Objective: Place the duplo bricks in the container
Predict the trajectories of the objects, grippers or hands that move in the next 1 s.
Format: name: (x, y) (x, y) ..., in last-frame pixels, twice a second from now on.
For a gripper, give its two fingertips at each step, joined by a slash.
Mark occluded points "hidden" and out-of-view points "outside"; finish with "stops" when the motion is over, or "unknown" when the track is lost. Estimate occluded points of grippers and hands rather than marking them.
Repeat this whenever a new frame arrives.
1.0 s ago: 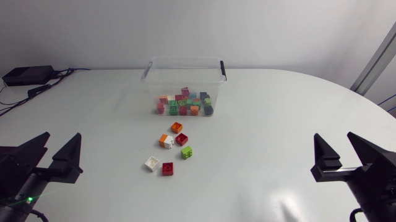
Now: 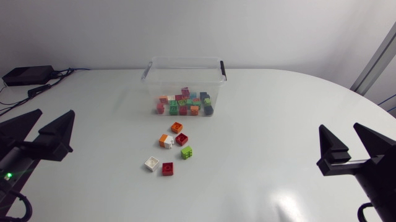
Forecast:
robot's left gripper: (45, 113)/(80, 115) (95, 119)/(122, 124) (128, 145)/(149, 156)
robot's right gripper: (313, 130)/(349, 128) (299, 120)/(333, 117) (279, 128)/(309, 121)

